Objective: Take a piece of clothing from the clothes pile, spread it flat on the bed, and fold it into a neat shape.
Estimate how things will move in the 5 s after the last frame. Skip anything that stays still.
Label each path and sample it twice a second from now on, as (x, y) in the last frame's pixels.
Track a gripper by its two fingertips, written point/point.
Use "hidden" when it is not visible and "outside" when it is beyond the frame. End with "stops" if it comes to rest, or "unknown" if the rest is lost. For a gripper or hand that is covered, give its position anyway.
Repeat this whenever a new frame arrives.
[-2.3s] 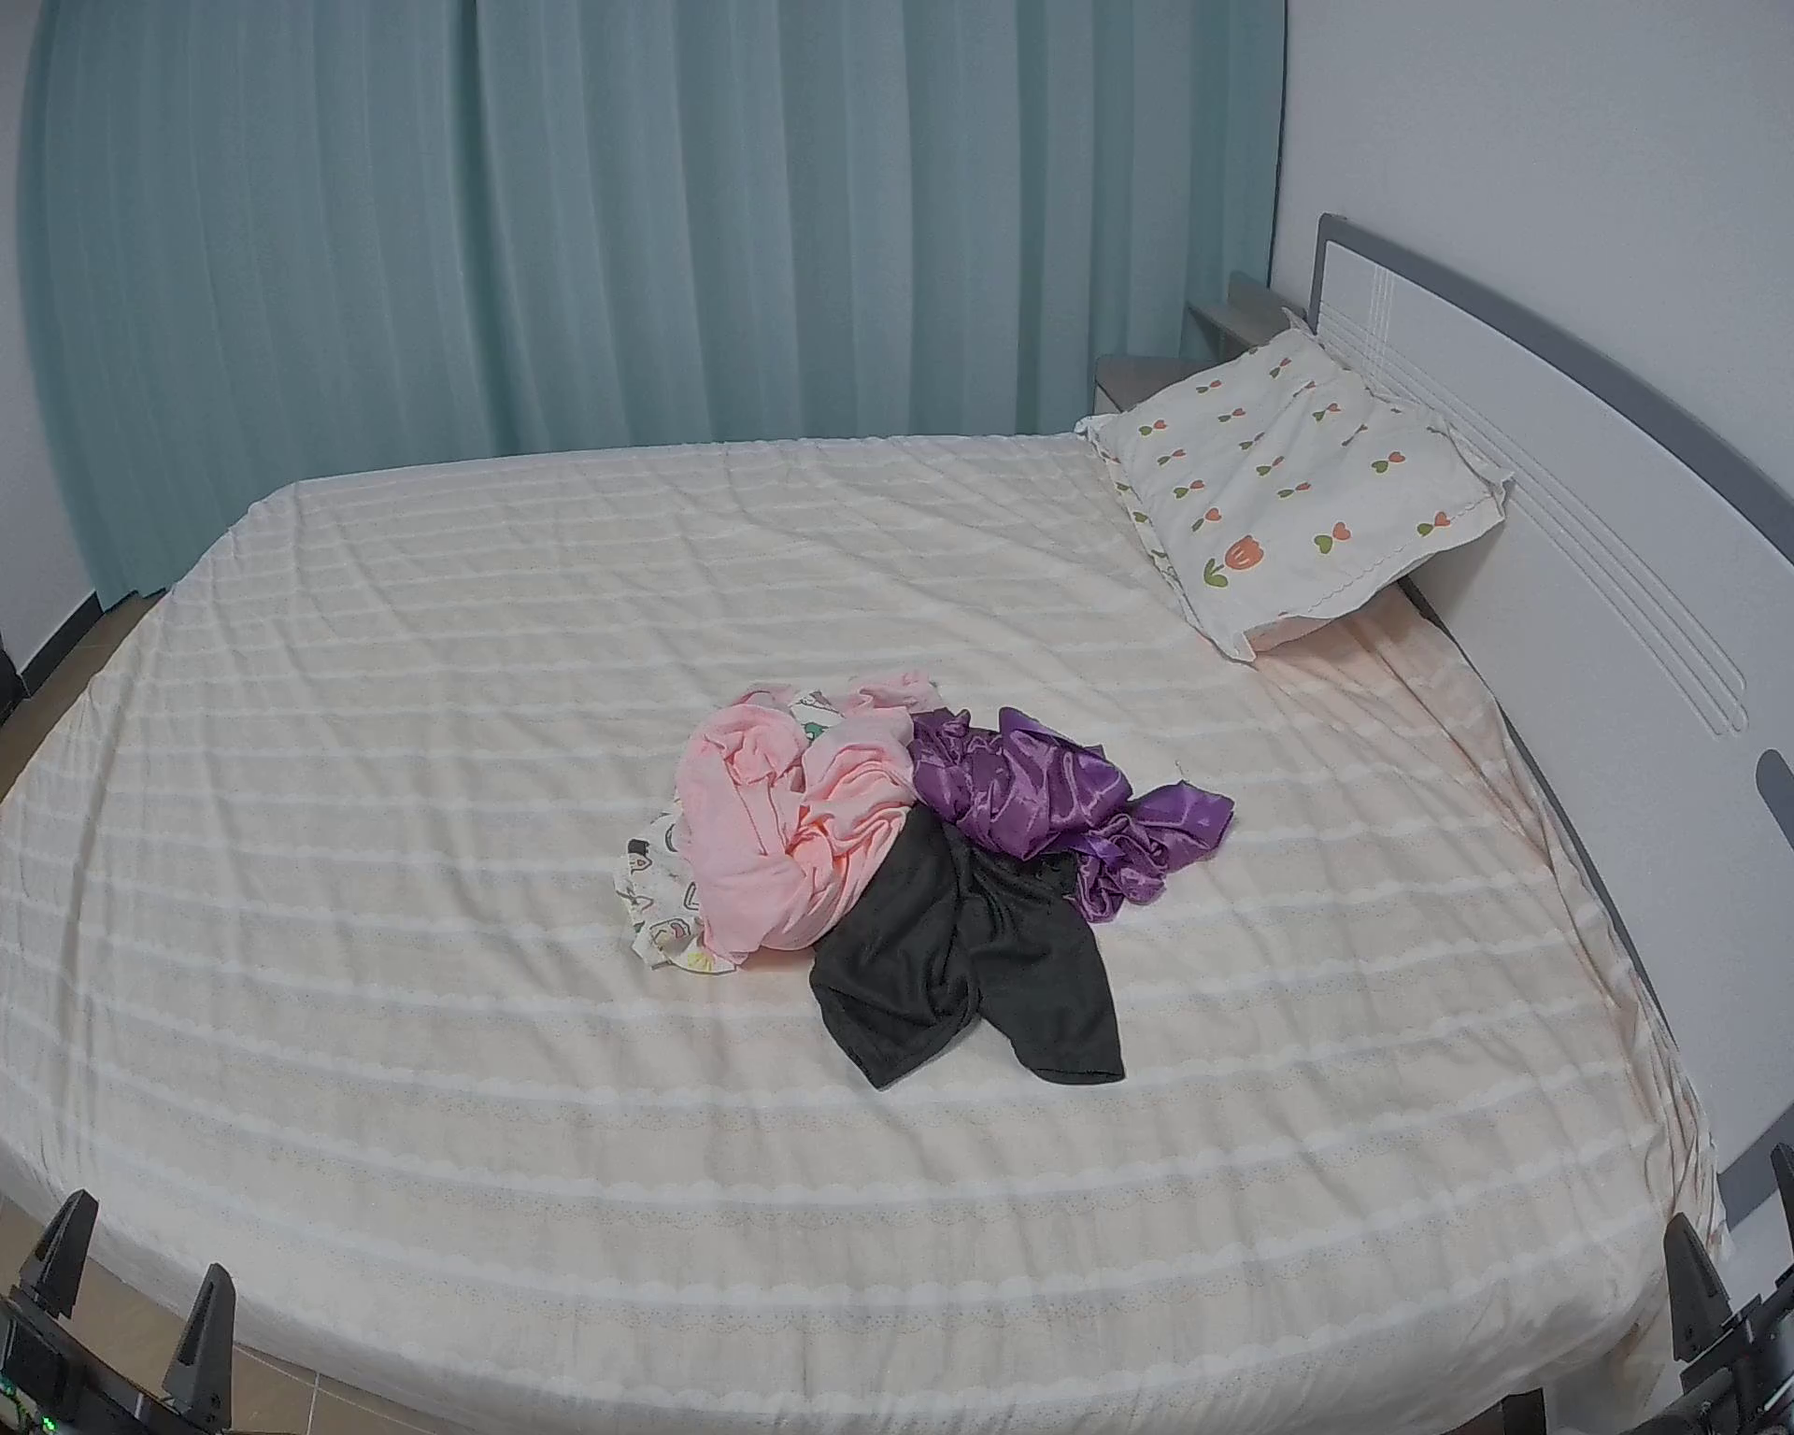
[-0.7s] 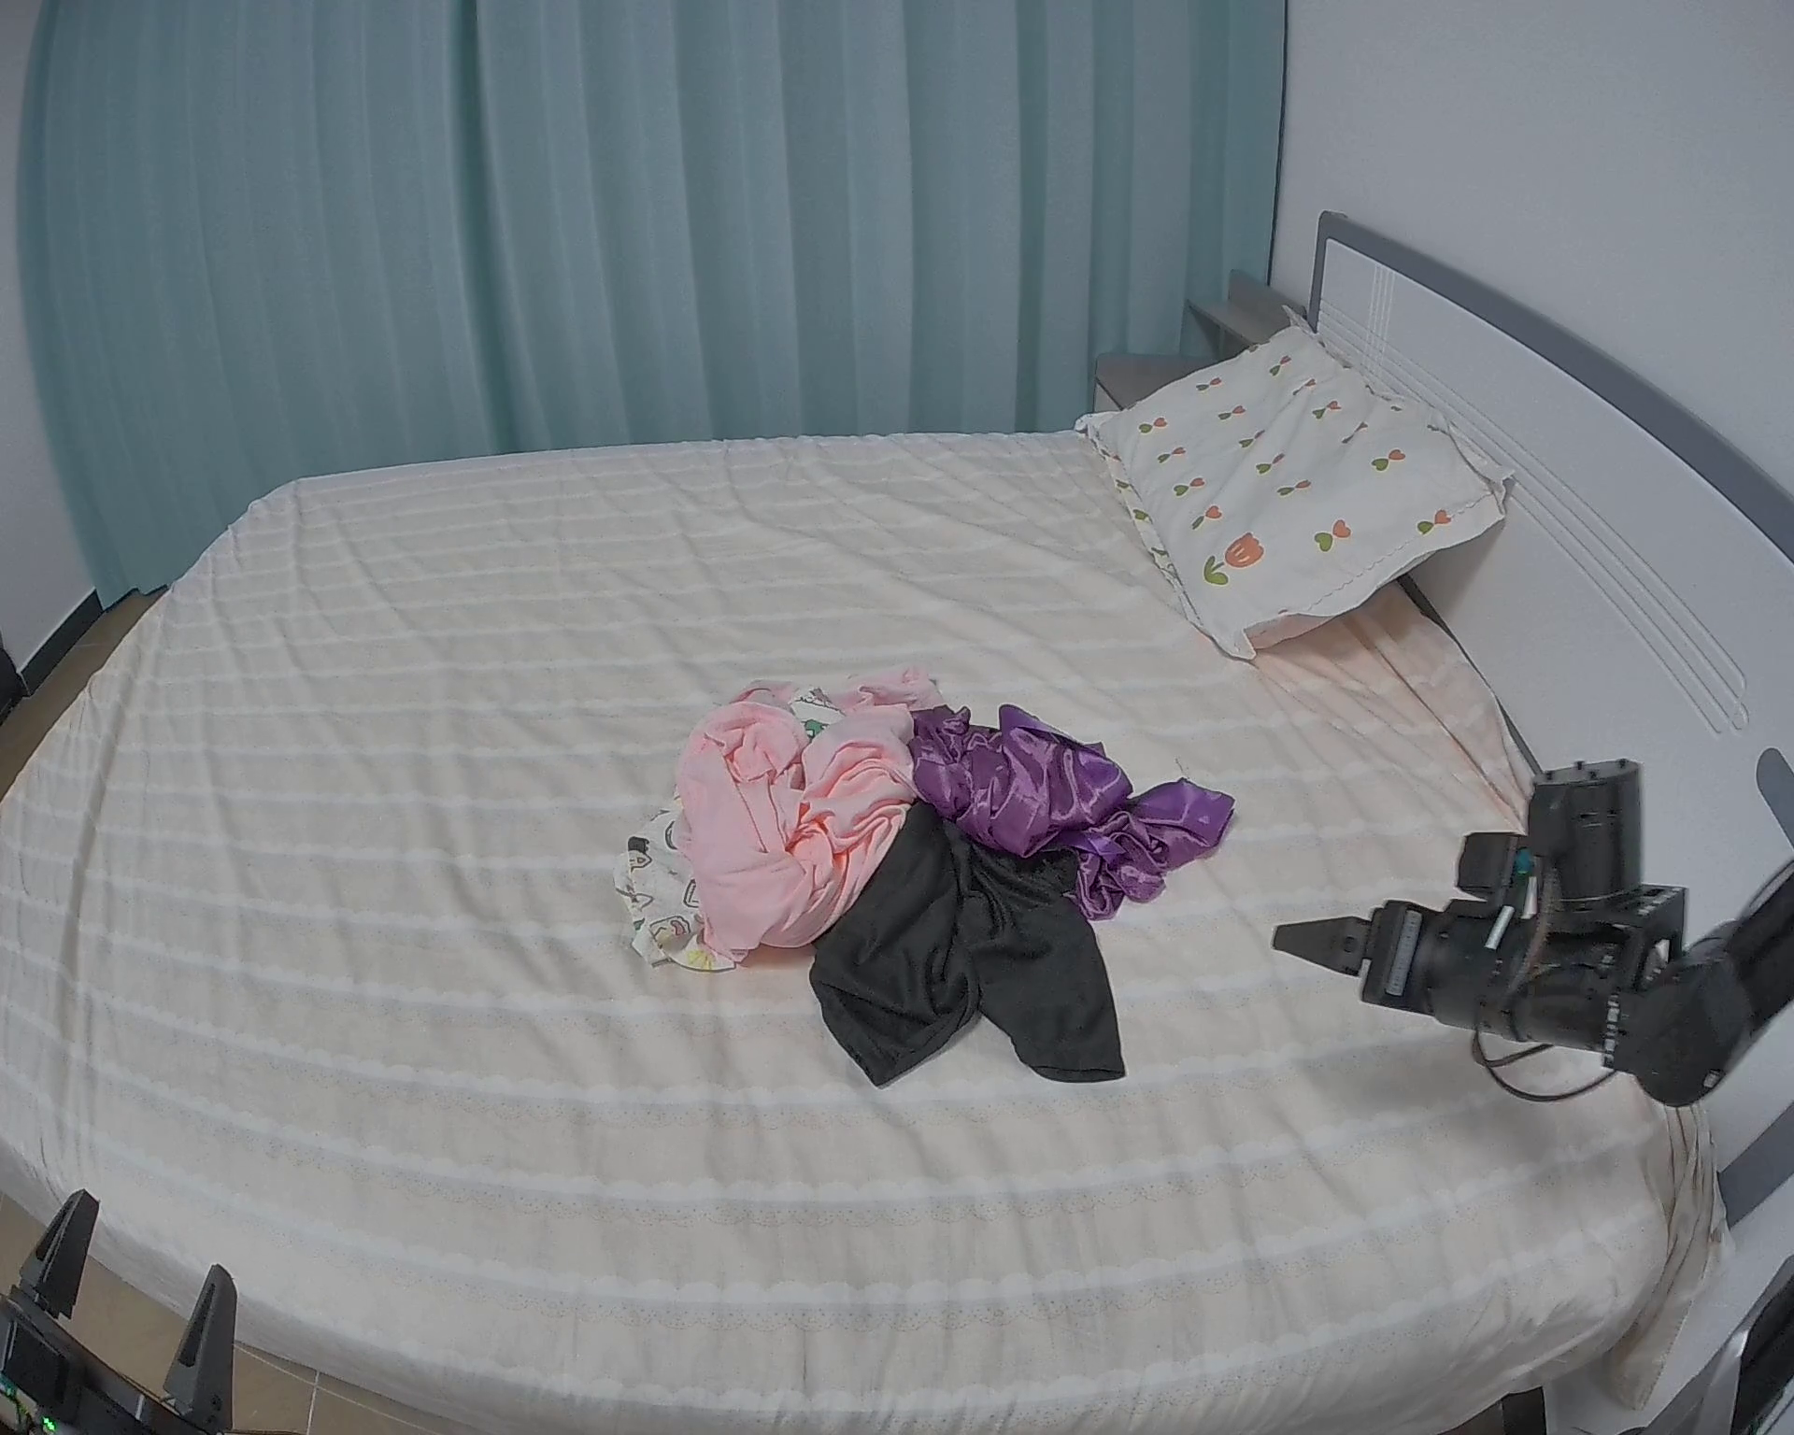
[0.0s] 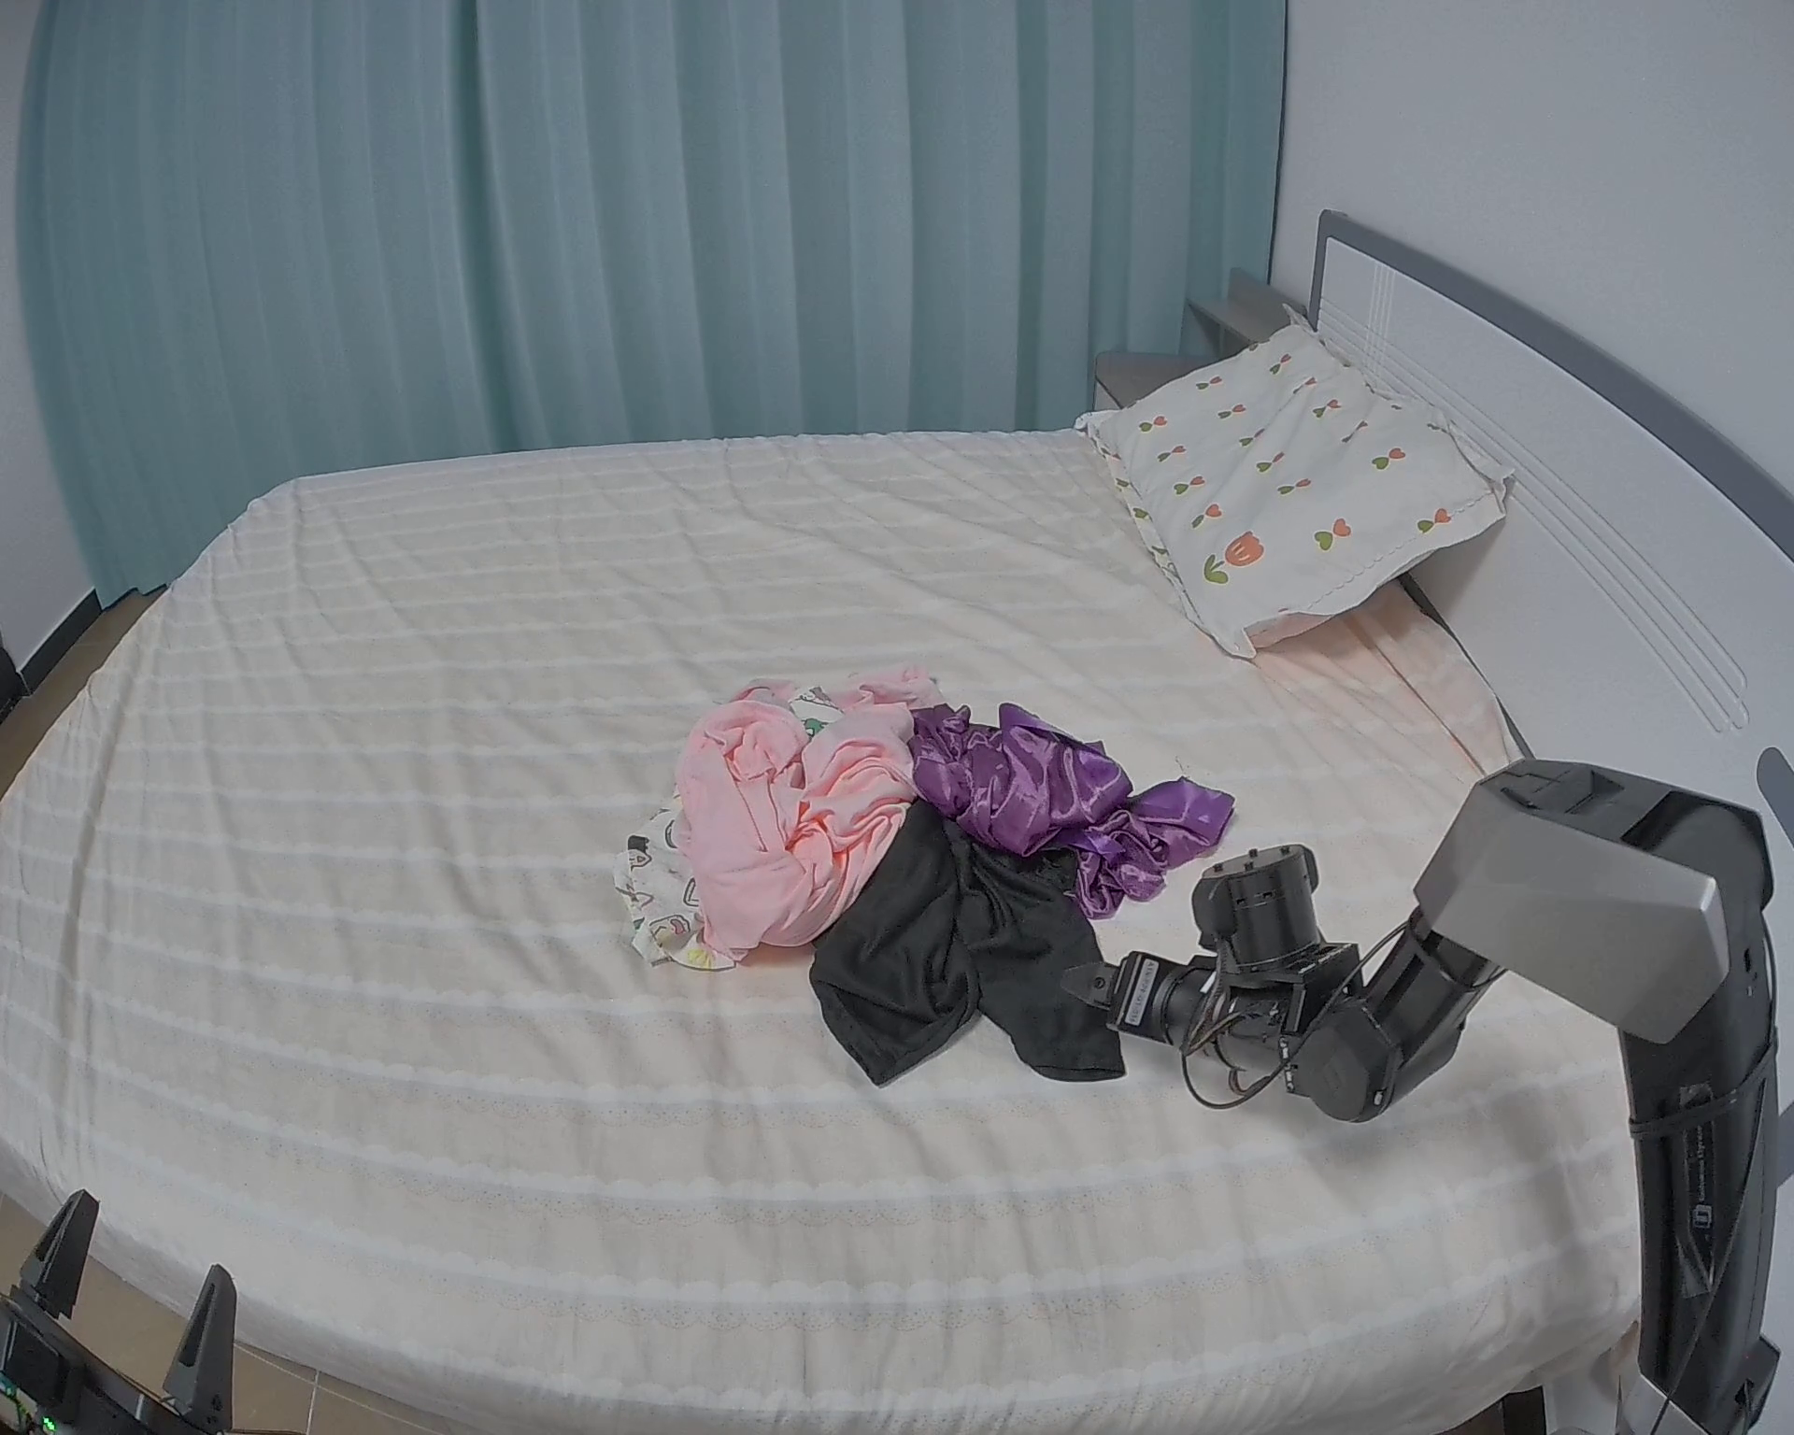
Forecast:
black T-shirt: (964, 936) (964, 936) (962, 933) (967, 928) (979, 929) (981, 931) (982, 933) (985, 932) (988, 931) (990, 901) (990, 828)
robot's left gripper: (92, 1198)/(221, 1271) (91, 1197)/(221, 1271) (92, 1198)/(222, 1271) (17, 1108)/(119, 1187) (157, 943)/(275, 1003) (475, 949)/(623, 965) (727, 1008)/(863, 1005) (814, 1024)/(938, 1019) (843, 1025)/(938, 1022) (869, 995)/(877, 993) (791, 766)/(800, 761)
robot's right gripper: (1069, 977)/(1172, 1009) (1013, 1003)/(1117, 1029) (1055, 1022)/(1062, 1024) (1113, 1039)/(1120, 1042) (1135, 1024)/(1141, 1027) (1141, 1032)/(1147, 1036) (1140, 1045)/(1146, 1049) (1137, 1053)/(1143, 1057) (1133, 1055)/(1138, 1059) (1135, 1038)/(1140, 1042) (1208, 766)/(1213, 772)

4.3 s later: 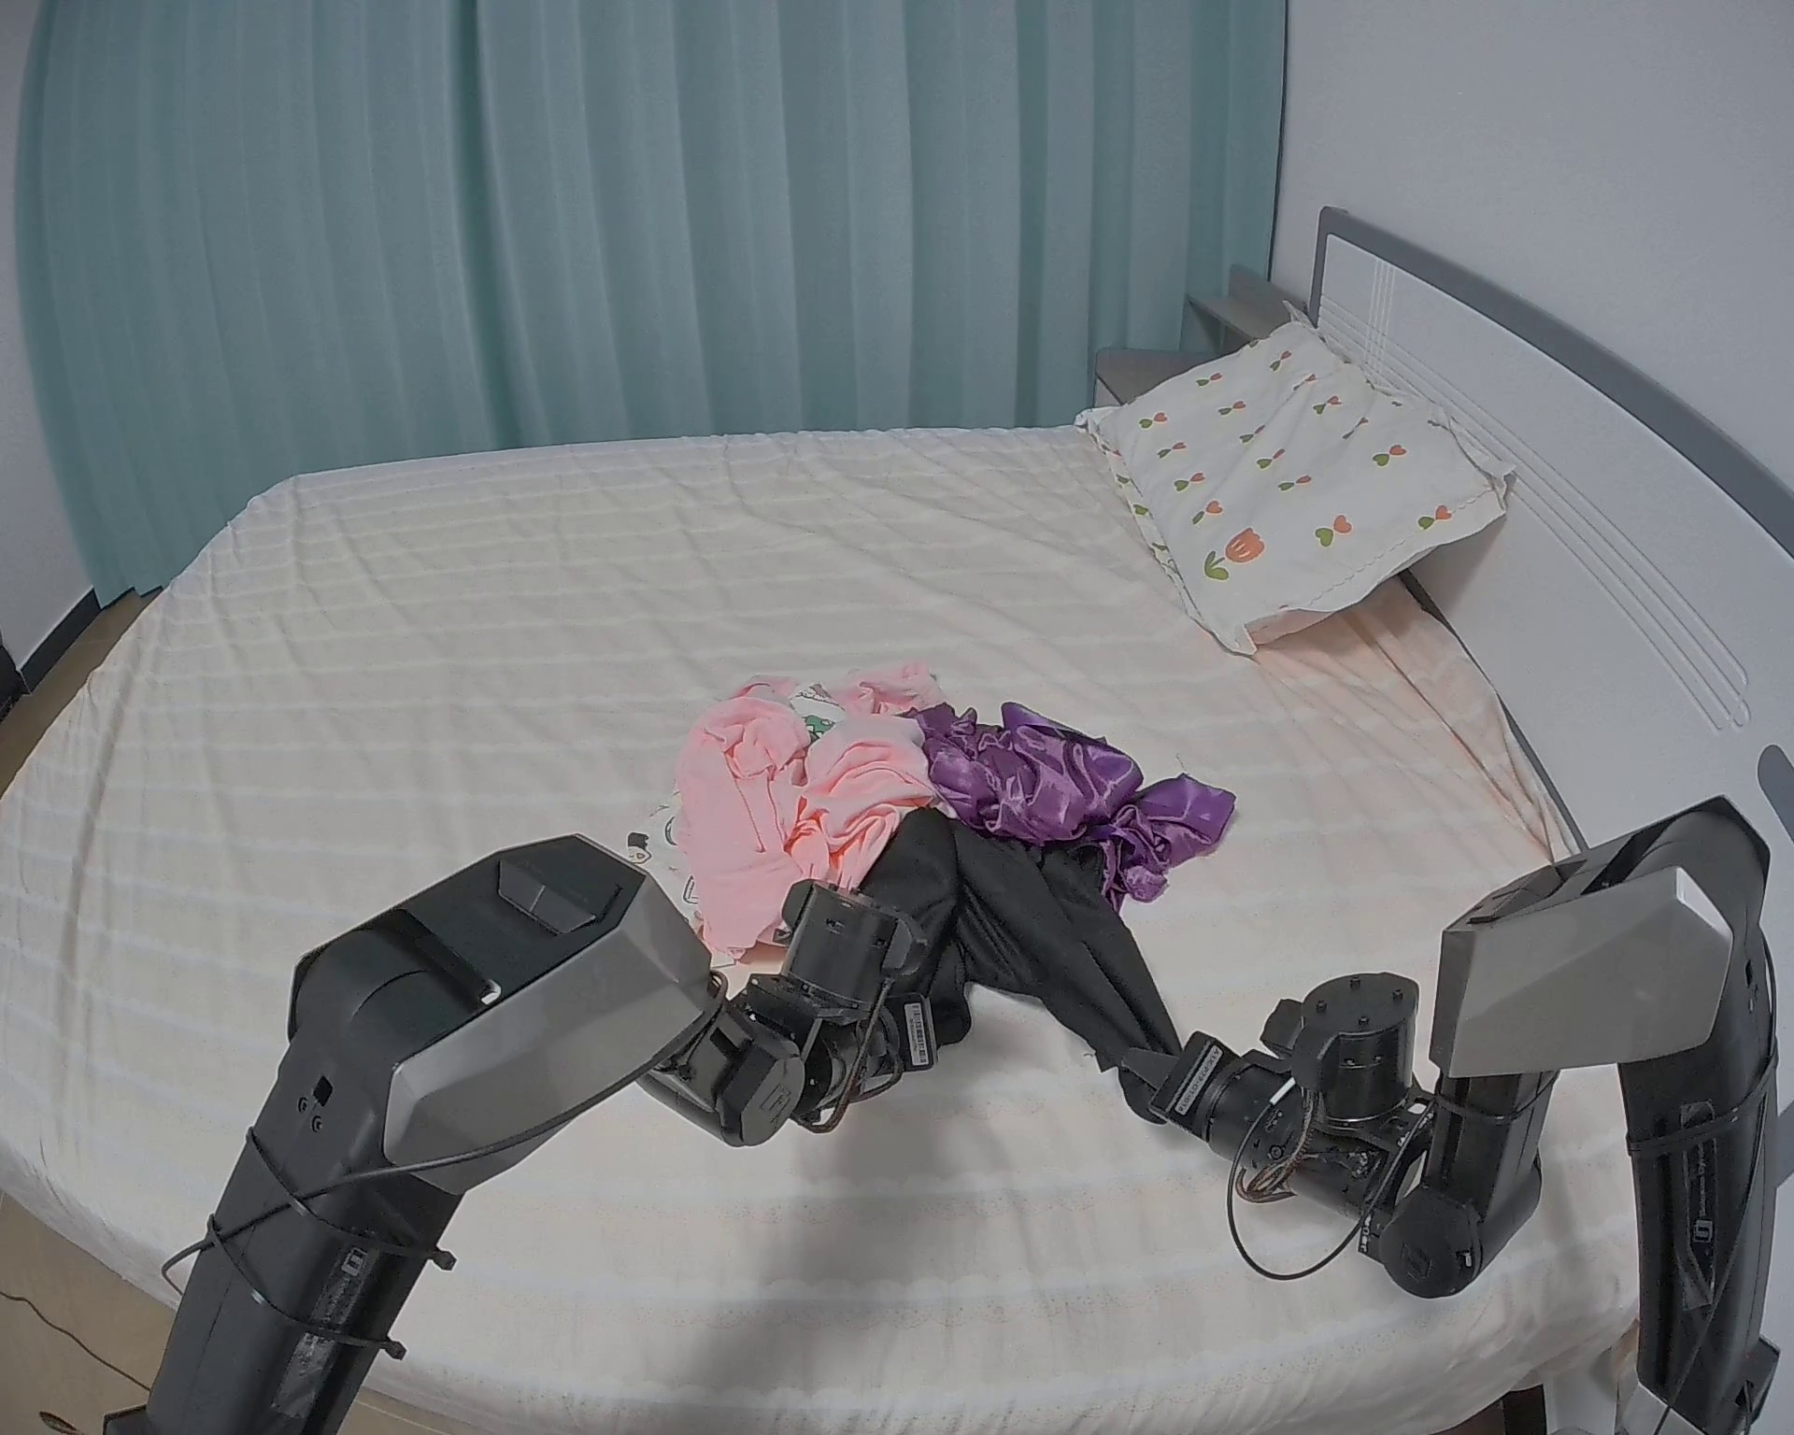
black T-shirt: (990, 930) (990, 858) (990, 785) (975, 824) (961, 862) (946, 888) (925, 897) (898, 911) (872, 929) stops
robot's left gripper: (880, 1021)/(888, 1020) (836, 887)/(845, 883) (687, 590)/(696, 582) (607, 738)/(617, 730) (602, 826)/(612, 819) (591, 841)/(601, 834) (567, 831)/(576, 823) (531, 811)/(539, 803) (494, 790)/(502, 782) (481, 777)/(489, 769) (479, 782)/(487, 774)
robot's right gripper: (1133, 1052)/(1139, 1056) (1164, 910)/(1169, 915) (1279, 528)/(1282, 536) (1244, 631)/(1248, 638) (1225, 730)/(1229, 736) (1229, 726)/(1233, 732) (1211, 712)/(1215, 718) (1178, 696)/(1183, 701) (1153, 687)/(1158, 692) stops

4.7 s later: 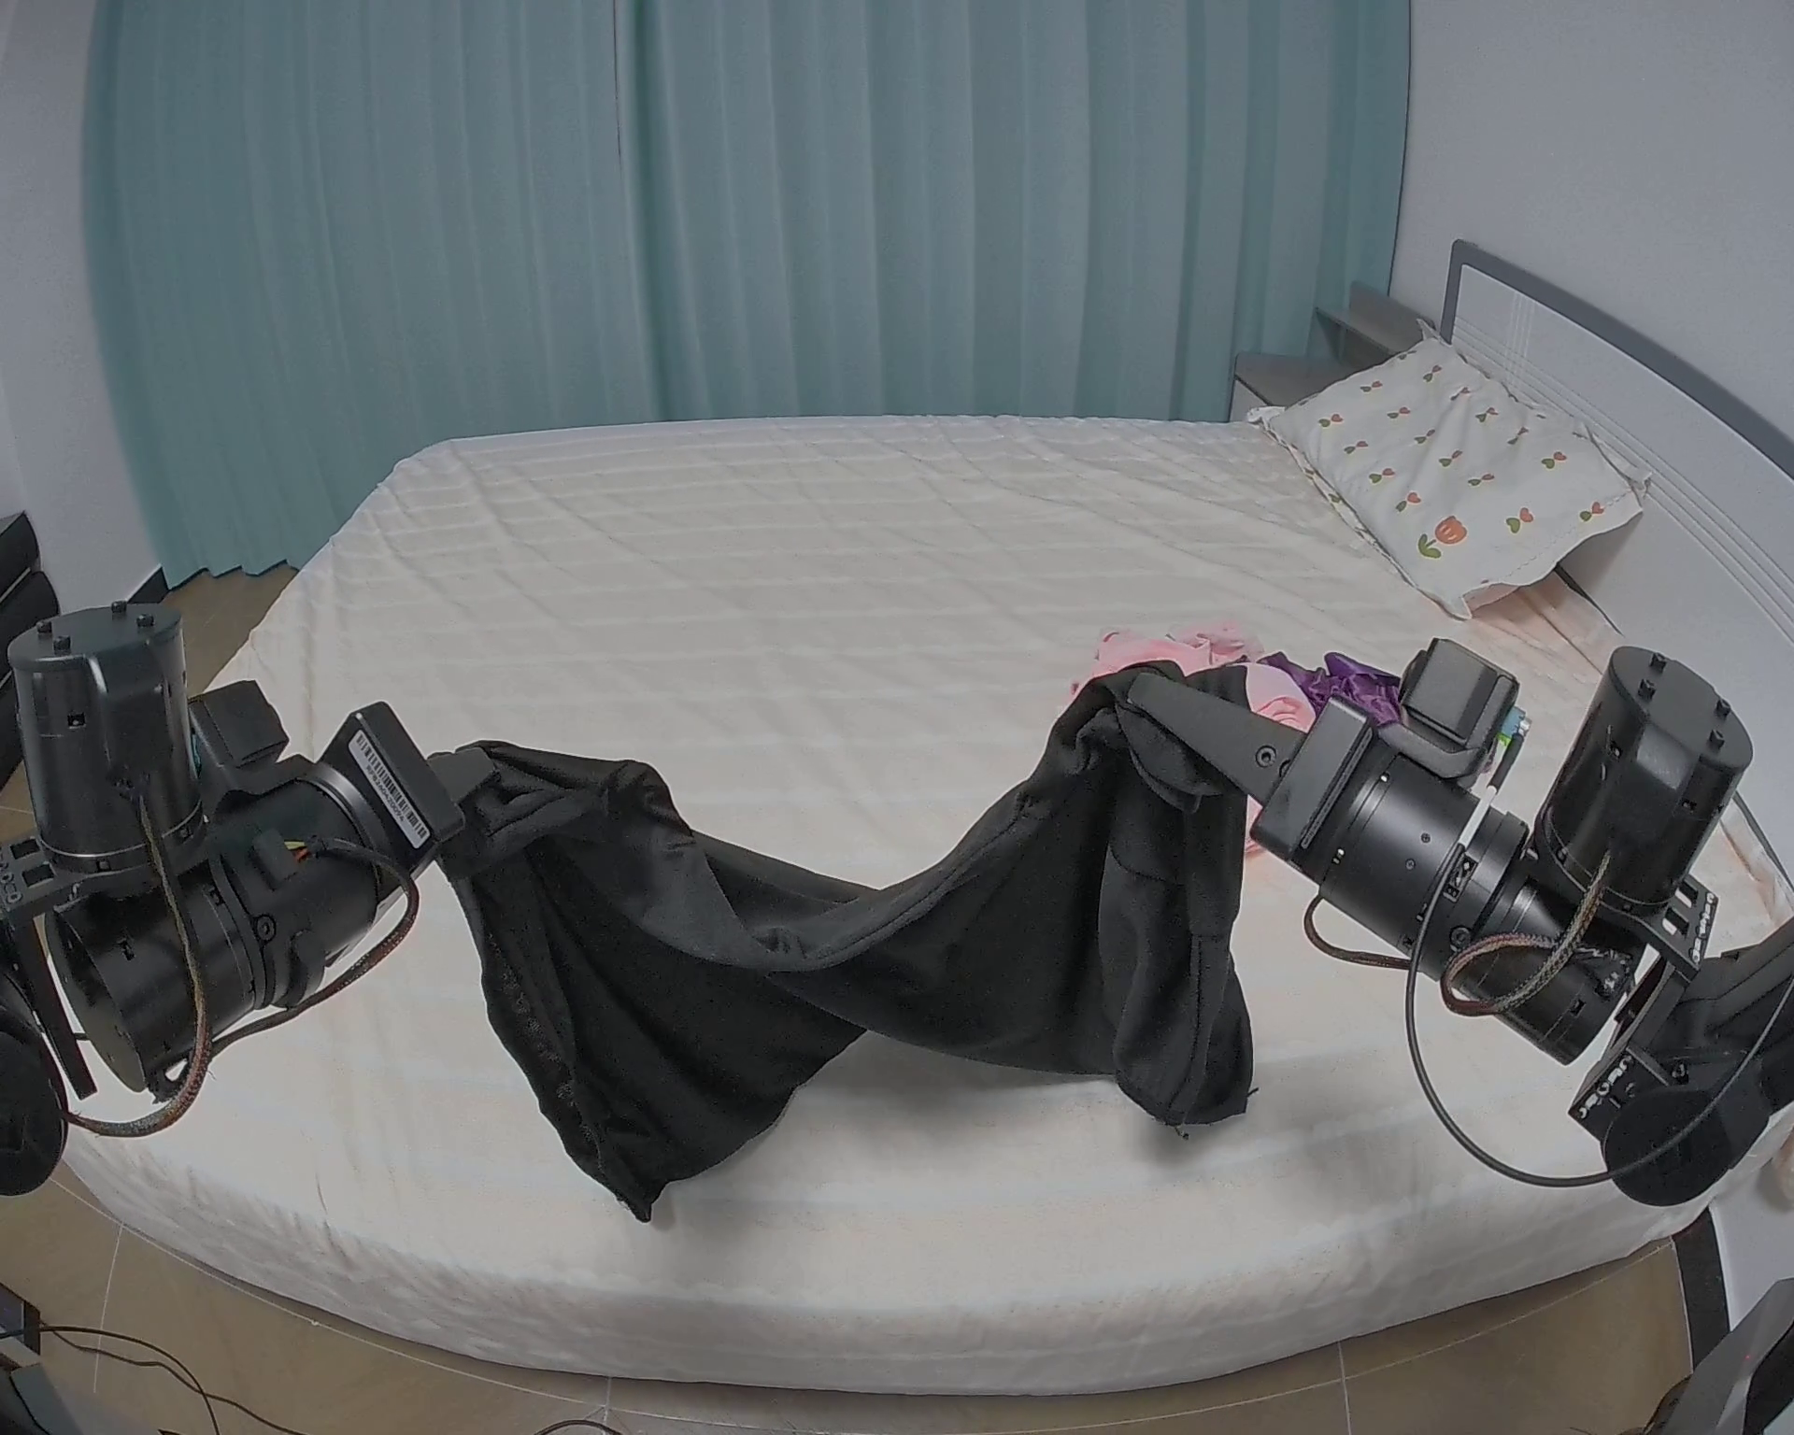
black T-shirt: (855, 933) (876, 934) (896, 935) (917, 936) (940, 919) (963, 902) (987, 886) (976, 974) (965, 1062) (956, 1133) (954, 1134)
robot's left gripper: (480, 775)/(488, 767) (480, 801)/(488, 793) (482, 835)/(490, 827) (435, 805)/(443, 797) (413, 685)/(420, 674) (524, 752)/(532, 742) (552, 774)/(560, 766) (578, 791)/(586, 783) (606, 814)/(614, 806) (577, 886)/(663, 798) (563, 897)/(652, 821)
robot's right gripper: (1144, 684)/(1150, 689) (1154, 707)/(1160, 712) (1204, 811)/(1209, 815) (1406, 674)/(1404, 679) (1490, 254)/(1491, 265) (1367, 351)/(1371, 360) (1299, 418)/(1303, 425) (1246, 495)/(1251, 501) (1193, 584)/(1199, 591) (1118, 665)/(1202, 731) (1174, 810)/(1261, 869)

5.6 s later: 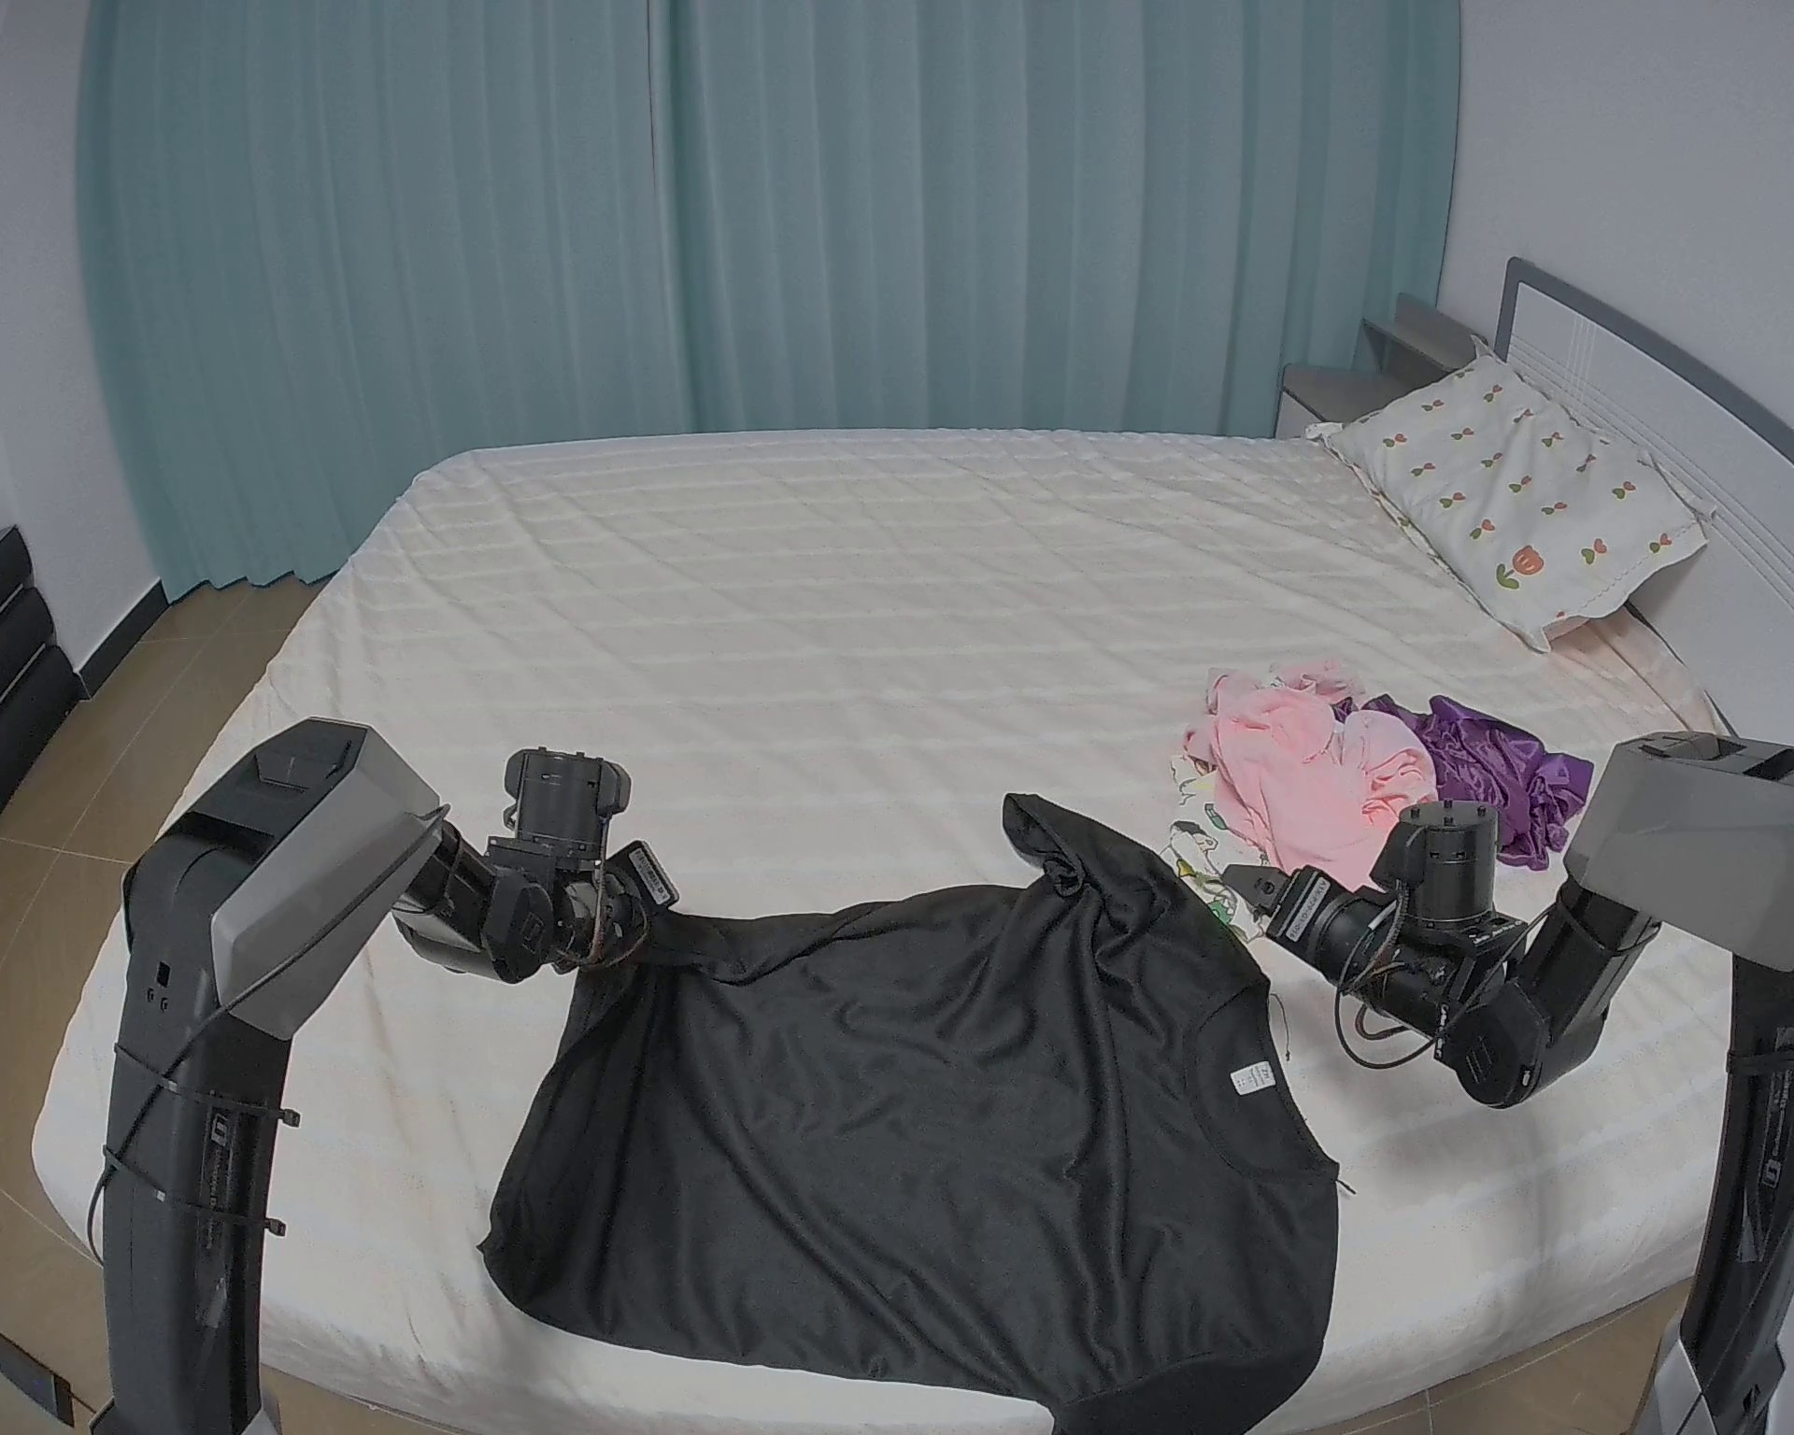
black T-shirt: (953, 1135) (933, 1121) (908, 1099) (909, 1101) (911, 1103) (911, 1104) (911, 1104) (896, 1118) (877, 1137) stops
robot's left gripper: (617, 917)/(656, 892) (542, 841)/(547, 838) (496, 847)/(501, 842) (448, 900)/(523, 830) (452, 1038)/(535, 967) (449, 1172)/(547, 1126) (480, 1208)/(527, 1196) (443, 1288)/(451, 1288) (387, 1336)/(395, 1337) (357, 1324)/(425, 1330) (355, 1167)/(457, 1140)
robot's right gripper: (1233, 871)/(1316, 930) (1236, 866)/(1317, 927) (1236, 851)/(1314, 914) (1242, 867)/(1321, 930) (1265, 904)/(1343, 969) (1277, 944)/(1355, 1006) (1278, 948)/(1355, 1010) (1280, 974)/(1360, 1032) (1280, 1035)/(1370, 1076) (1271, 1052)/(1361, 1090) (1264, 1046)/(1354, 1085)

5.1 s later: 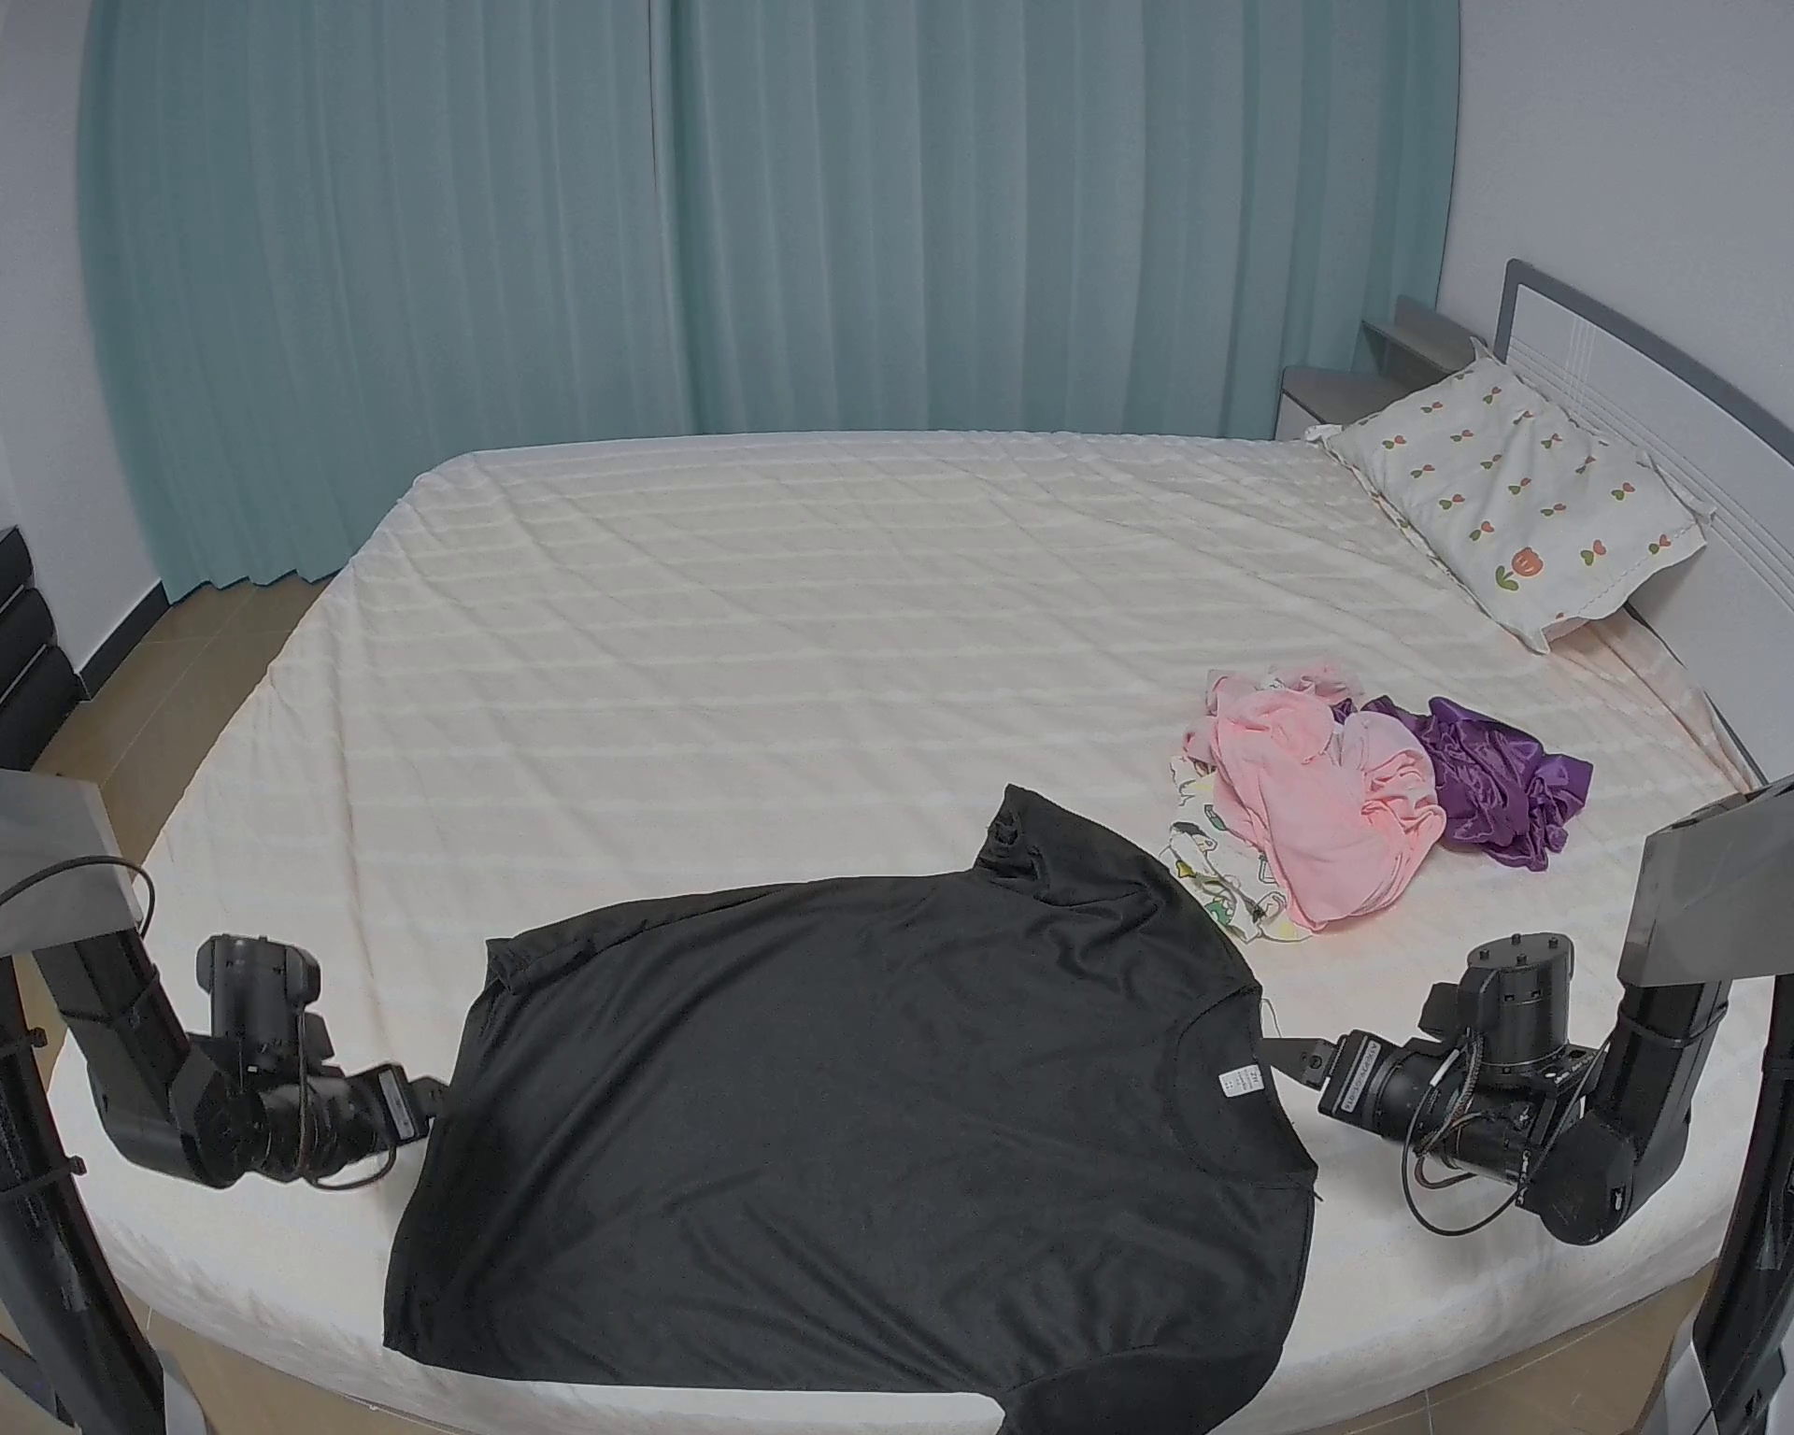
robot's left gripper: (363, 1125)/(462, 1089) (464, 997)/(552, 933) (515, 990)/(603, 930) (479, 885)/(542, 807) (490, 922)/(553, 850) (483, 873)/(487, 868) (448, 871)/(467, 849) (402, 888)/(466, 810) (400, 924)/(462, 838) (418, 943)/(482, 856) (417, 945)/(483, 858)
robot's right gripper: (1263, 1042)/(1352, 1081) (1257, 1043)/(1345, 1081) (1248, 1046)/(1337, 1083) (1246, 1039)/(1334, 1077) (1245, 1046)/(1333, 1083) (1245, 1047)/(1333, 1084) (1241, 1045)/(1329, 1082) (1215, 963)/(1302, 1006) (1141, 859)/(1230, 903) (1130, 892)/(1179, 914) (1196, 919)/(1200, 921)

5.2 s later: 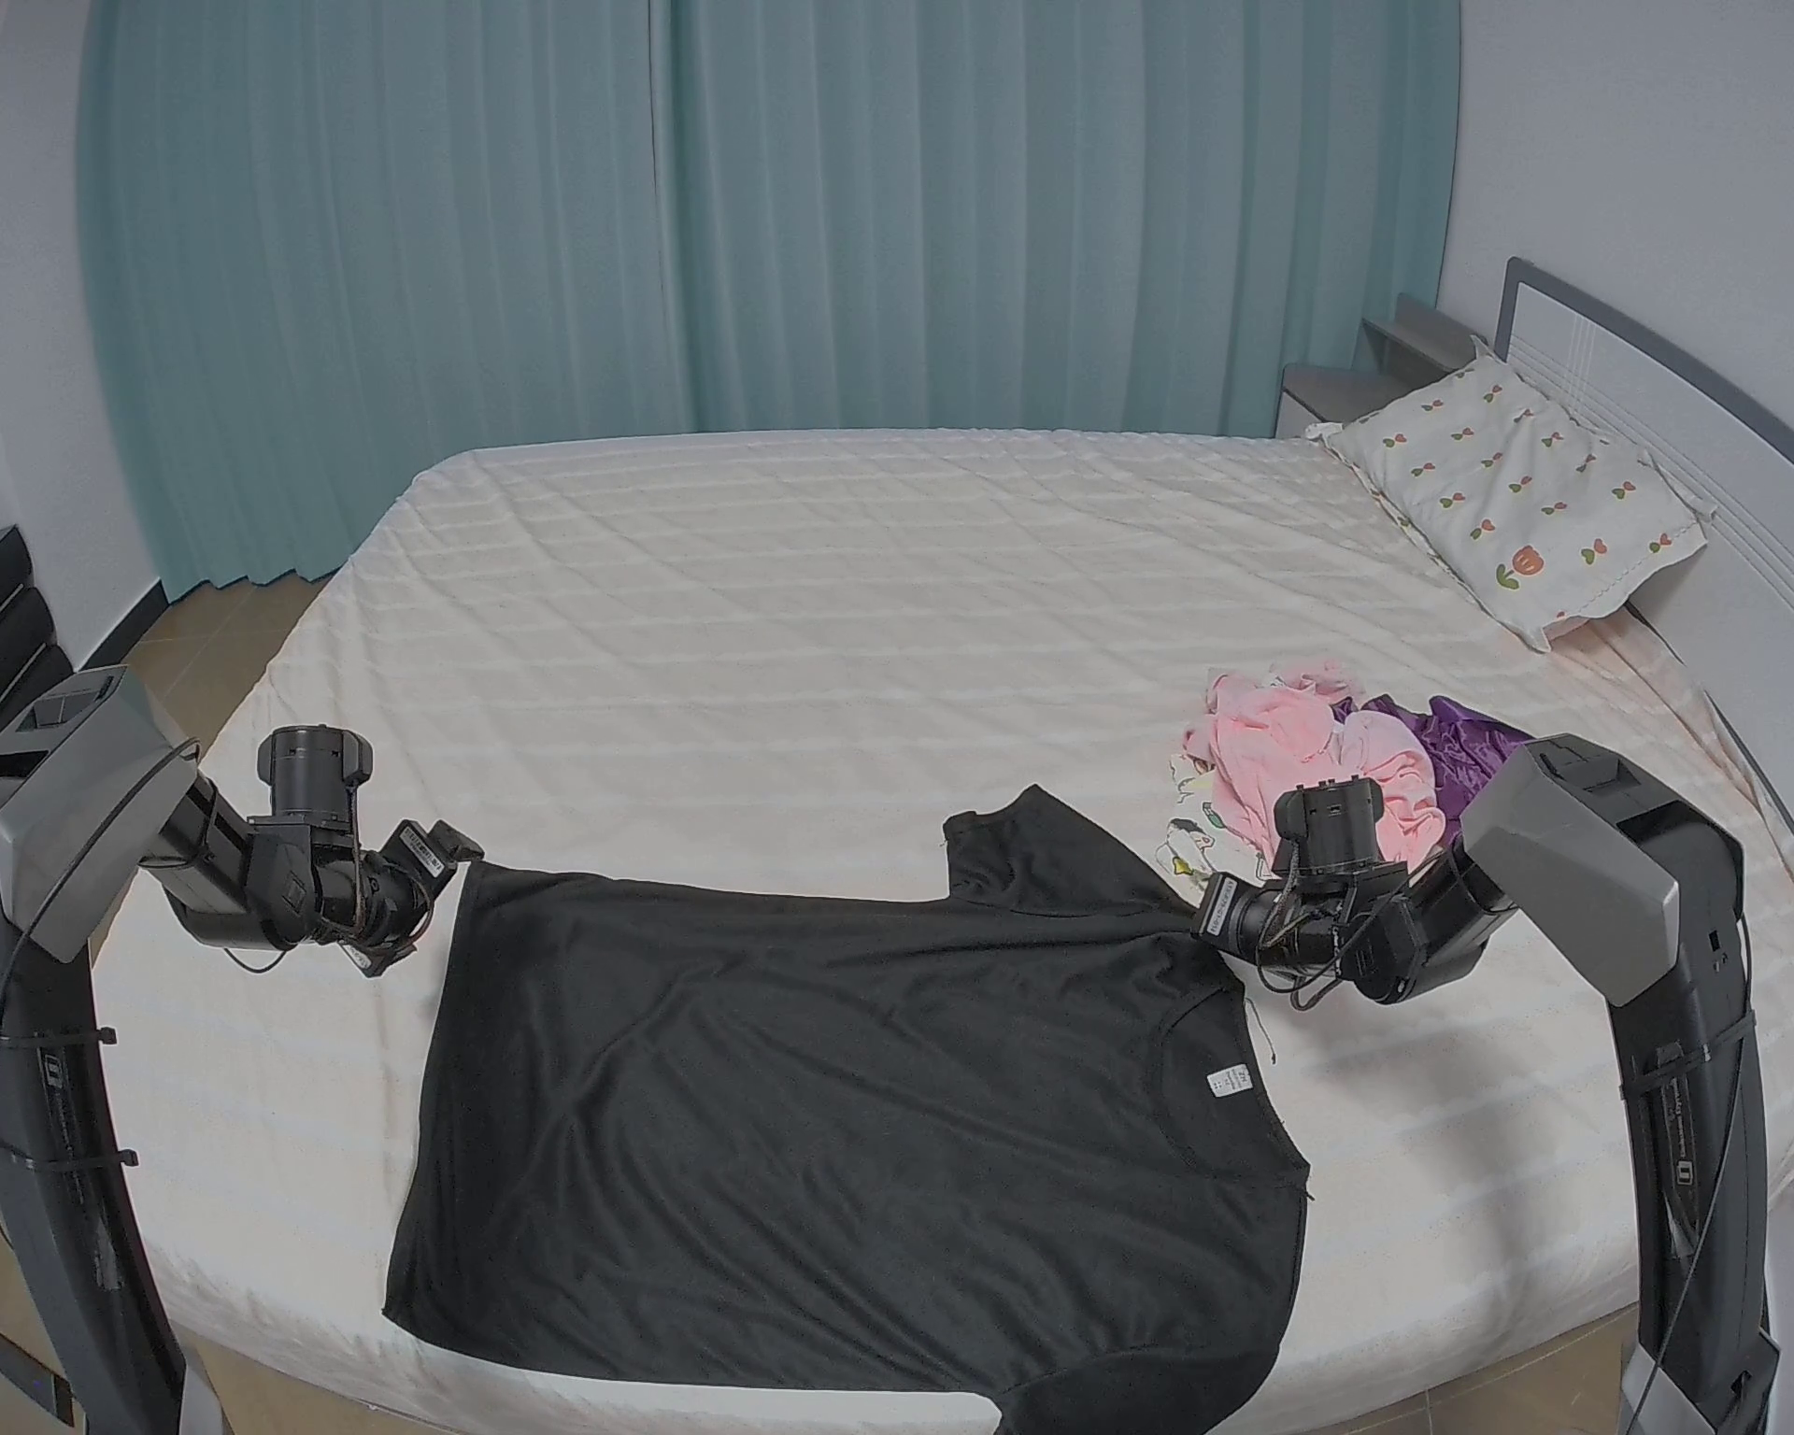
black T-shirt: (852, 1135) (852, 1135) (855, 1085) (869, 1015) (867, 1008) (864, 1003) (857, 1004) (850, 1005) (847, 1001) (851, 990) (854, 979)
robot's left gripper: (413, 943)/(479, 856) (407, 962)/(474, 873) (413, 1091)/(482, 1002) (398, 1180)/(482, 1112) (420, 1179)/(509, 1122) (444, 1179)/(449, 1176) (411, 1189)/(416, 1185) (410, 1192)/(414, 1189) (415, 1184)/(420, 1181) (434, 1181)/(439, 1178) (437, 1181)/(442, 1177)
robot's right gripper: (1198, 918)/(1210, 923) (1191, 905)/(1279, 951) (1269, 972)/(1344, 1038) (1279, 1028)/(1346, 1100) (1272, 1049)/(1338, 1117) (1253, 1071)/(1332, 1121) (1194, 1069)/(1286, 1109) (1173, 1071)/(1253, 1097) (1241, 981)/(1246, 984) (1213, 939)/(1265, 961) (1181, 1042)/(1277, 1078)

